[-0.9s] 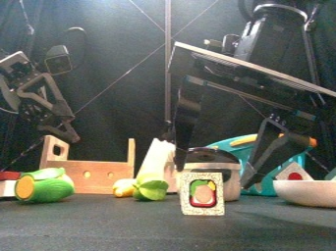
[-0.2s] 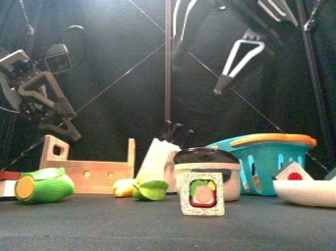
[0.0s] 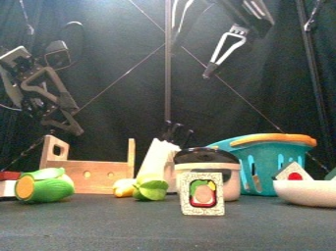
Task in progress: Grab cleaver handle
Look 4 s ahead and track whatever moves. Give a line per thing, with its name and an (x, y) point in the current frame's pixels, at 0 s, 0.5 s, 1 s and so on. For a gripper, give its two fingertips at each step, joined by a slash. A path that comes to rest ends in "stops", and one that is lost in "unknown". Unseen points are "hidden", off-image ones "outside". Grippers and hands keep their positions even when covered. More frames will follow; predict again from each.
robot's right gripper: (177, 52)/(206, 72) (168, 69)/(189, 81) (156, 85)/(175, 98) (154, 103)/(173, 114) (153, 112)/(173, 121) (156, 120)/(173, 127) (159, 125)/(173, 129) (161, 127)/(171, 130) (163, 128)/(169, 129)

